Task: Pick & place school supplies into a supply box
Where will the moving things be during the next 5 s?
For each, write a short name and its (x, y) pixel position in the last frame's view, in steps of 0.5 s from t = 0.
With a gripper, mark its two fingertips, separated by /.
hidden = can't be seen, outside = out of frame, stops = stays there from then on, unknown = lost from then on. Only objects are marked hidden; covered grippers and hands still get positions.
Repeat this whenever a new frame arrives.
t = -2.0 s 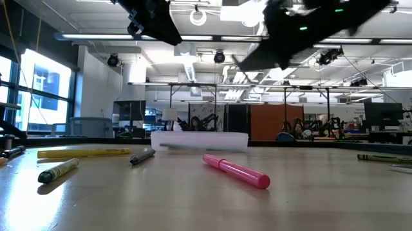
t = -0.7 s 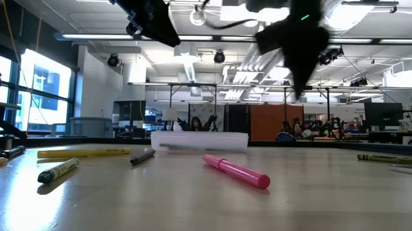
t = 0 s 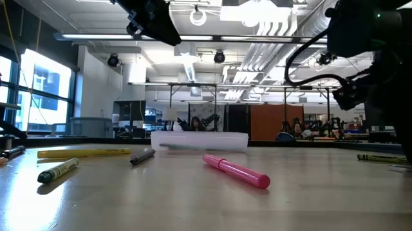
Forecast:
crayon with yellow-green wrapper: (384, 158) (323, 127) (236, 103) (206, 113) (206, 120) hidden hidden hidden hidden hidden hidden
robot's left gripper: (176, 44)/(180, 42) (176, 44)/(181, 41) (180, 40)/(184, 36) (160, 60)/(164, 58) (151, 89)/(156, 87) (130, 93)/(137, 91) (107, 127)/(114, 130) (99, 124)/(105, 123) (109, 135)/(114, 134) (106, 157)/(113, 156) (112, 162)/(114, 162)
robot's right gripper: outside (366, 155)/(366, 155) (220, 82)/(220, 82) (211, 123)/(211, 123) (214, 126)/(214, 125) (212, 126)/(213, 125) (215, 129)/(216, 128) (218, 130)/(219, 130) (212, 127)/(213, 127) stops

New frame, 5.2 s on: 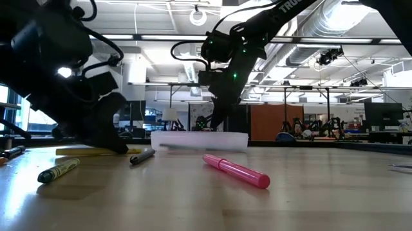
yellow marker: (98, 151) (101, 151) (103, 151) (105, 147) (108, 140) (127, 135) (157, 132) (186, 130) hidden hidden hidden
robot's left gripper: (114, 162)/(117, 162) (113, 161)/(117, 162) (115, 162)/(119, 163) (119, 160)/(123, 161) (124, 154)/(125, 155) (142, 97)/(144, 96) (184, 101)/(186, 101) (215, 130)/(217, 131) (199, 122)/(204, 124) (147, 75)/(152, 75) (93, 108)/(99, 109)
robot's right gripper: (212, 127)/(213, 127) (211, 127)/(212, 127) (211, 127)/(212, 127) (211, 127)/(211, 126) (211, 127)/(211, 126) (213, 129)/(213, 129) (222, 117)/(223, 116) (231, 82)/(231, 82) (244, 82)/(244, 82) stops

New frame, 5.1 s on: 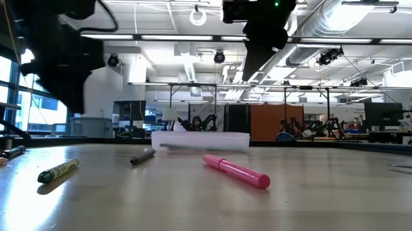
black pen: (12, 153) (12, 153) (12, 153) (12, 153) (14, 151) (16, 151) (55, 133) (134, 102) (191, 116) (196, 135) hidden
robot's left gripper: (74, 112)/(81, 113) (25, 122)/(37, 124) (10, 135)/(26, 136) (9, 137)/(25, 138) (15, 154)/(31, 155) (35, 157)/(42, 158) (62, 147)/(65, 147) (166, 84)/(168, 84) (215, 114)/(216, 114) (212, 136)/(219, 136) (215, 133)/(223, 133)
robot's right gripper: (244, 81)/(244, 80) (243, 80)/(243, 79) (243, 81)/(244, 80) (243, 84)/(244, 83) (244, 85)/(244, 83) (244, 85)/(245, 83) (243, 85)/(244, 83) (244, 87)/(244, 85) (288, 69)/(288, 67) (310, 94)/(310, 92) outside

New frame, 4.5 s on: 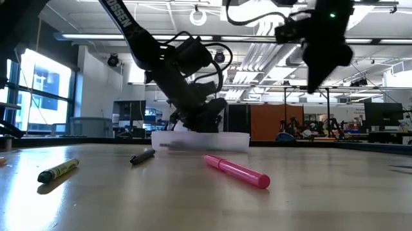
orange pencil: hidden hidden hidden hidden hidden (368, 148) (363, 151) (356, 156) (356, 156) (356, 156) (355, 152)
robot's left gripper: (212, 136)/(219, 136) (215, 133)/(223, 133) (216, 133)/(224, 132) (219, 129)/(228, 127) (226, 121)/(234, 118) (227, 121)/(235, 118) (227, 122)/(235, 119) (227, 123)/(235, 120) (226, 124)/(234, 121) (224, 127)/(232, 125) (227, 121)/(235, 117)
robot's right gripper: (310, 94)/(310, 92) outside outside outside outside (332, 140)/(332, 140) (312, 140)/(312, 140) (308, 153)/(309, 153) (308, 156)/(312, 153) (318, 163)/(321, 162) (320, 163)/(321, 162)

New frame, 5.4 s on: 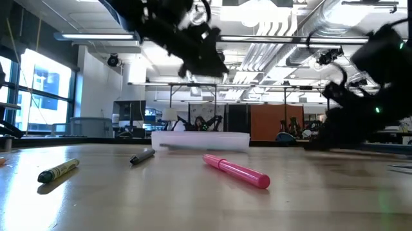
orange pencil: (353, 137) (257, 101) (224, 123) (203, 136) hidden hidden hidden hidden hidden hidden hidden
robot's left gripper: (223, 76)/(229, 71) (206, 49)/(211, 44) (189, 32)/(193, 28) (184, 41)/(188, 36) (184, 41)/(188, 37) (180, 46)/(184, 42) stops
robot's right gripper: (303, 147)/(304, 147) (229, 98)/(229, 98) (175, 130)/(175, 130) (180, 134)/(181, 132) (216, 95)/(215, 97) outside outside outside outside outside outside

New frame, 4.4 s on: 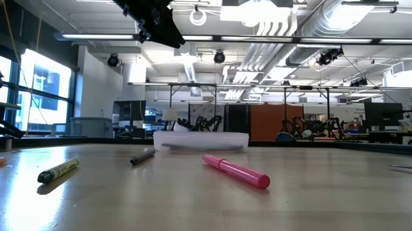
green-handled scissors: (404, 166) (401, 167) (398, 169) (392, 169) (329, 141) (257, 114) (227, 126) (216, 135) (212, 142) stops
robot's left gripper: (180, 47)/(185, 42) (179, 48)/(184, 43) (178, 48)/(183, 44) (177, 50)/(182, 46) (177, 50)/(182, 46) (178, 49)/(183, 45) (176, 50)/(181, 47) (172, 54)/(176, 52) (170, 56)/(175, 53) stops
robot's right gripper: outside outside outside outside (408, 166)/(406, 165) (257, 106)/(257, 106) (225, 121)/(225, 121) (221, 125)/(219, 122) (264, 66)/(260, 68) outside outside

